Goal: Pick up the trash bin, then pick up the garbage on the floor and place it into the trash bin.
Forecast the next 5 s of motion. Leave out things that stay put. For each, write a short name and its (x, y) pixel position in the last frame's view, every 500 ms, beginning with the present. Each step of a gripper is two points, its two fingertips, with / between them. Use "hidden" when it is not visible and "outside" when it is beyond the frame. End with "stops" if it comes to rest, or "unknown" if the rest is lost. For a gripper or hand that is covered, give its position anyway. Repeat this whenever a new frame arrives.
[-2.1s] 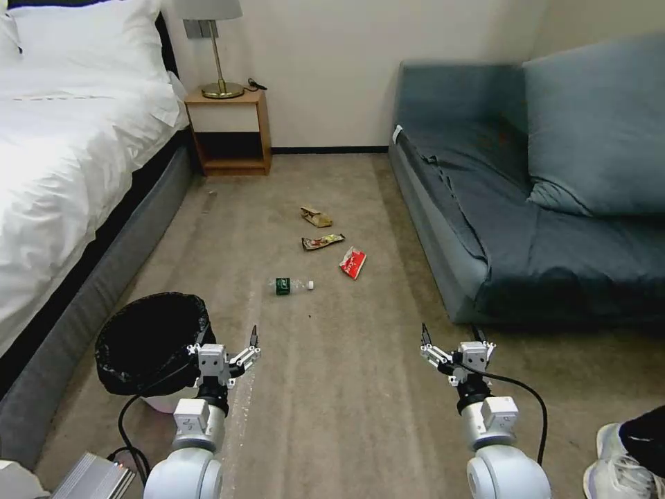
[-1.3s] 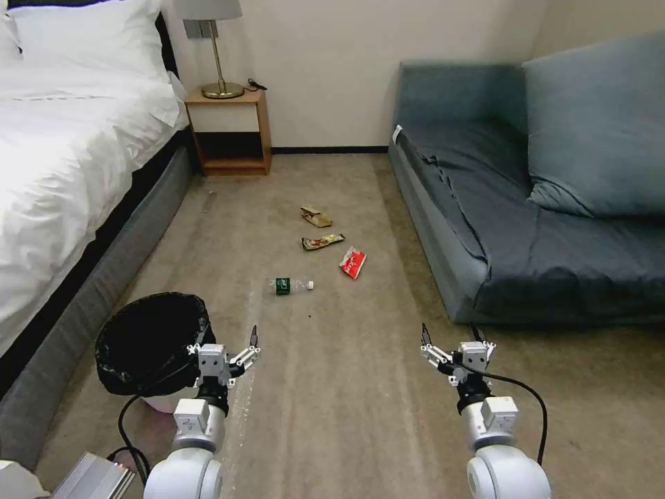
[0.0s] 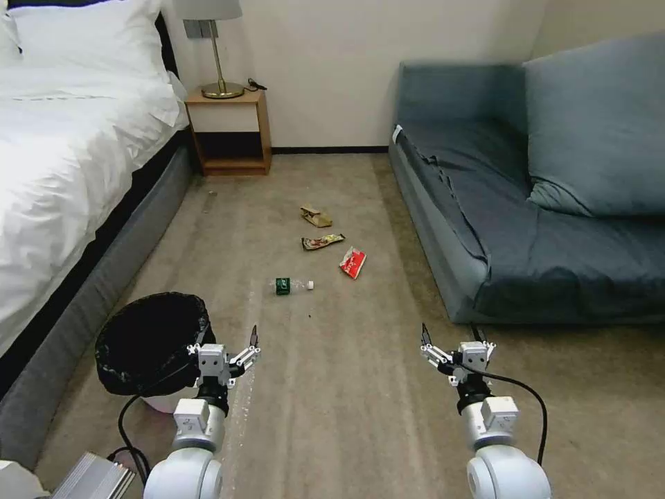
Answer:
robot's left gripper: (208, 330)/(255, 331) (207, 330)/(254, 331) (130, 332)/(178, 321) (121, 317)/(173, 309) (111, 327)/(164, 319) (90, 331)/(145, 322) (32, 331)/(94, 316) (35, 347)/(93, 326) (54, 348)/(107, 332) (85, 339)/(133, 329) (88, 335)/(124, 333)
robot's right gripper: (471, 325)/(423, 326) (470, 325)/(423, 327) (443, 340)/(406, 342) (450, 340)/(416, 341) (475, 277)/(436, 287) (467, 292)/(429, 302) (465, 307)/(428, 317) (460, 320)/(425, 332) (457, 340)/(423, 353) (456, 343)/(422, 356) (456, 335)/(422, 348)

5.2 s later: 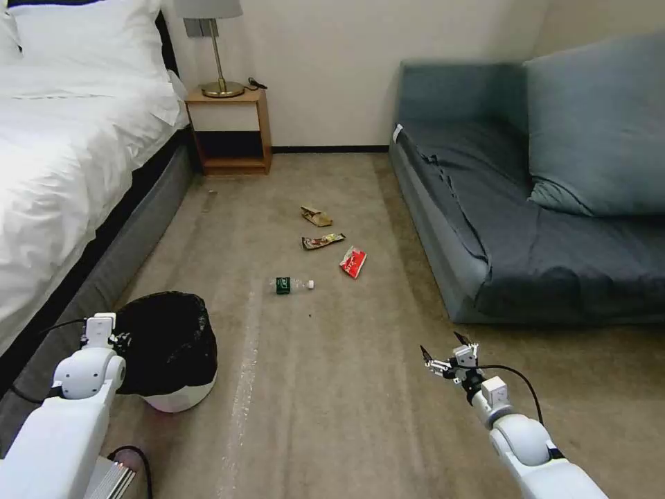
white trash bin with black liner: (156, 351) (157, 336) (159, 321) (160, 307) (158, 297) (156, 287) (154, 280) (157, 283) (152, 289) (148, 289) (142, 291)
clear plastic bottle with green label: (290, 286) (290, 286) (290, 286) (290, 287) (289, 293) (288, 298) (286, 312) (283, 344) (278, 386) (271, 430) (267, 457)
red and white wrapper: (353, 263) (353, 263) (353, 263) (353, 264) (354, 268) (355, 273) (356, 285) (359, 311) (361, 346) (364, 380) (365, 401)
robot's left gripper: (98, 336)/(123, 335) (110, 320)/(116, 320) (115, 298)/(119, 298) (118, 280)/(121, 280) (119, 270)/(123, 270) (112, 261)/(116, 261) (98, 254)/(102, 253) (105, 256)/(109, 256) (96, 265)/(100, 264) (91, 265)/(95, 265) (86, 267)/(90, 266)
robot's right gripper: (455, 335)/(421, 349) (456, 327)/(422, 340) (454, 329)/(420, 339) (455, 327)/(421, 337) (454, 323)/(420, 335) (450, 323)/(417, 335) (447, 324)/(414, 337) (446, 323)/(413, 335) (437, 324)/(405, 337) (436, 324)/(403, 338) (426, 319)/(394, 334)

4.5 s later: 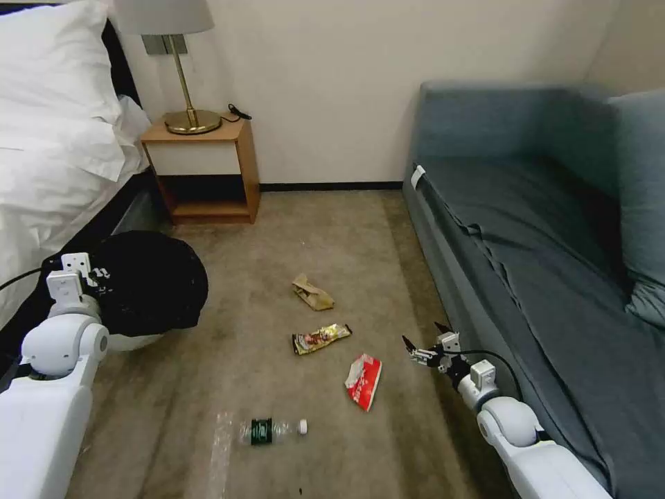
white trash bin with black liner: (148, 289) (142, 291) (133, 295) (134, 301) (139, 301) (143, 300) (148, 302) (147, 304) (146, 304) (152, 299) (160, 293)
clear plastic bottle with green label: (271, 430) (267, 457) (267, 457) (267, 457) (267, 457) (267, 457) (267, 457) (265, 462) (266, 452) (264, 376) (261, 284)
red and white wrapper: (364, 380) (365, 401) stops
robot's left gripper: (91, 265)/(95, 265) (86, 267)/(90, 266) (70, 271)/(74, 271) (86, 279)/(90, 278) (84, 276)/(88, 275) (88, 280)/(92, 280) (90, 280)/(94, 280) (89, 283)/(93, 283) (88, 284)/(92, 284) (89, 283)/(93, 283) (100, 271)/(104, 271)
robot's right gripper: (436, 324)/(403, 338) (426, 319)/(394, 334) (393, 309)/(365, 332) (329, 337)/(314, 373) (306, 412)/(303, 456) (260, 436)/(256, 485) (261, 439)/(255, 485) (261, 448)/(257, 482) (256, 452)/(254, 463) (255, 393)/(253, 400) (276, 279)/(274, 284)

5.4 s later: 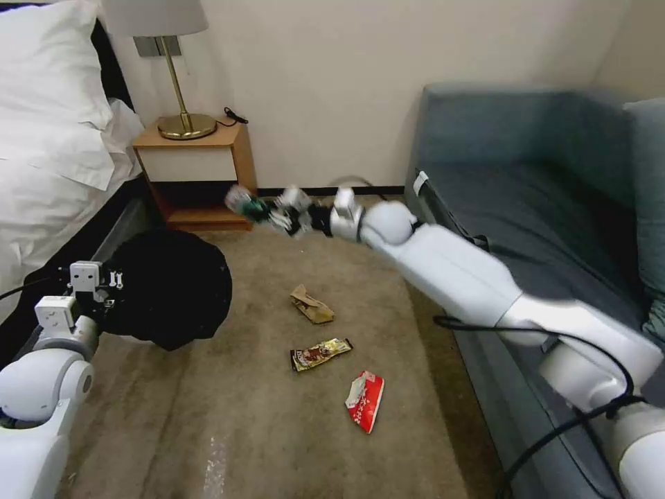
white trash bin with black liner: (166, 289) (172, 284) (178, 279) (179, 278) (178, 281) (174, 286) (171, 286) (181, 291) (181, 295) (186, 302) (189, 306)
clear plastic bottle with green label: (259, 210) (219, 228) (179, 246) (167, 278) (171, 311) (164, 314) (158, 314) (169, 317) (168, 322) (172, 328) (176, 332)
robot's left gripper: (114, 262)/(118, 262) (133, 255)/(136, 255) (125, 251)/(129, 251) (131, 252)/(134, 252) (126, 255)/(130, 255) (122, 262)/(126, 262) (117, 257)/(121, 257) (131, 262)/(134, 262) (130, 268)/(133, 268) (136, 273)/(140, 273) (143, 280)/(147, 281)
robot's right gripper: (256, 207)/(254, 214) (162, 153)/(158, 161) (163, 244)/(159, 250) (178, 245)/(162, 267) (184, 236)/(156, 274) (257, 189)/(228, 220) (359, 236)/(332, 260) (386, 298)/(362, 320) (385, 341)/(361, 364) (385, 377)/(361, 401) (367, 382)/(344, 408)

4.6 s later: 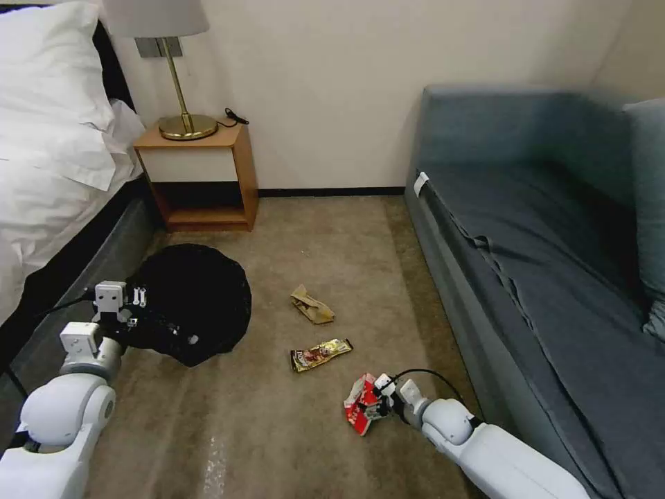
white trash bin with black liner: (187, 304) (190, 306) (189, 307) (192, 309) (199, 313) (205, 317) (209, 315) (213, 311) (214, 311) (211, 313) (204, 311)
clear plastic bottle with green label: (173, 330) (176, 333) (177, 333) (179, 335) (186, 339) (194, 343) (196, 340) (199, 337) (200, 339) (197, 341) (190, 339)
red and white wrapper: (364, 403) (354, 411) (351, 416) (351, 414) (345, 385) (340, 342) (313, 284) (243, 279) (205, 306) (215, 324) (217, 332)
robot's left gripper: (138, 275)/(141, 275) (142, 280)/(146, 281) (140, 279)/(143, 279) (144, 282)/(148, 282) (146, 283)/(150, 283) (160, 292)/(163, 292) (163, 289)/(166, 289) (170, 285)/(173, 285) (169, 286)/(172, 286) (171, 290)/(174, 290) (164, 289)/(167, 289)
robot's right gripper: (383, 379)/(359, 404) (365, 383)/(342, 409) (360, 397)/(346, 416) (355, 404)/(351, 409) (358, 401)/(358, 401) (345, 340)/(345, 340) (337, 267)/(337, 268) (235, 267)/(235, 267) (214, 297)/(214, 297) (223, 293)/(210, 309) (245, 265)/(215, 292)

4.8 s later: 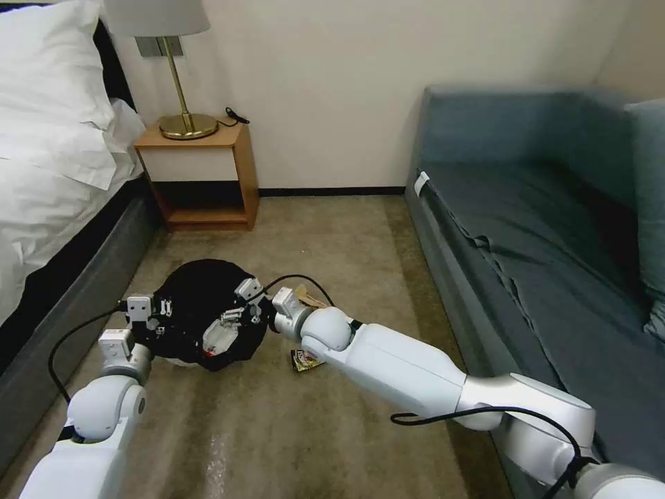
white trash bin with black liner: (209, 314) (197, 307) (185, 299) (180, 306) (176, 305) (173, 305) (171, 306) (169, 308) (167, 316) (166, 323) (169, 325)
clear plastic bottle with green label: (195, 342) (182, 334) (168, 326) (162, 332) (158, 331) hidden hidden hidden hidden hidden hidden
red and white wrapper: (220, 335) (211, 328) (202, 321) (196, 327) (192, 326) (190, 327) (188, 328) (186, 330) (184, 337) (184, 344) (185, 345)
robot's left gripper: (165, 290)/(169, 290) (162, 285)/(165, 285) (137, 276)/(140, 276) (131, 283)/(134, 283) (127, 281)/(130, 281) (112, 274)/(116, 273) (117, 279)/(120, 279) (122, 285)/(126, 285) (118, 293)/(121, 293) (118, 301)/(121, 301) (125, 300)/(128, 300)
robot's right gripper: (233, 284)/(209, 311) (280, 231)/(245, 249) (347, 255)/(315, 268) (363, 289)/(331, 301) (371, 304)/(339, 316) (356, 309)/(325, 321) (356, 310)/(325, 323) (355, 313)/(325, 326) (353, 323)/(325, 342) (356, 345)/(339, 374) (354, 362)/(341, 393)

